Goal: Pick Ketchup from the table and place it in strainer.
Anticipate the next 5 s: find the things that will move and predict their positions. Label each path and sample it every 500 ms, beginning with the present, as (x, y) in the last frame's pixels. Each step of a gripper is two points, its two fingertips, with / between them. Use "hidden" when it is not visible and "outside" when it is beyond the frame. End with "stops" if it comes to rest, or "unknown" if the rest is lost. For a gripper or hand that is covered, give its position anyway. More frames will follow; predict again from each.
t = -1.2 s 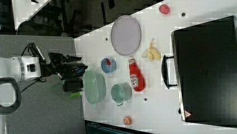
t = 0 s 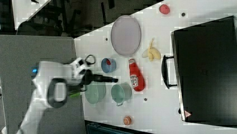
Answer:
red ketchup bottle: (136, 75) (136, 75) (136, 75) (137, 74) (135, 74) (119, 75) (97, 73) (86, 79) (83, 83) (89, 85) (94, 87)
black two-finger gripper: (118, 80)/(113, 80) (128, 76)/(124, 76) (136, 79)/(131, 78) (140, 79)/(136, 78) (140, 78)/(137, 78) (125, 80)/(121, 80) (103, 80)/(99, 79) (92, 86)/(89, 85) (87, 89)/(83, 89) (88, 90)/(84, 91) (89, 90)/(84, 90)

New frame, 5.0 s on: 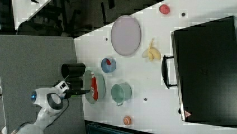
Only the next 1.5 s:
black two-finger gripper: (90, 91)/(85, 92) (85, 80)/(77, 75) (84, 75)/(73, 65) (87, 80)/(76, 64)

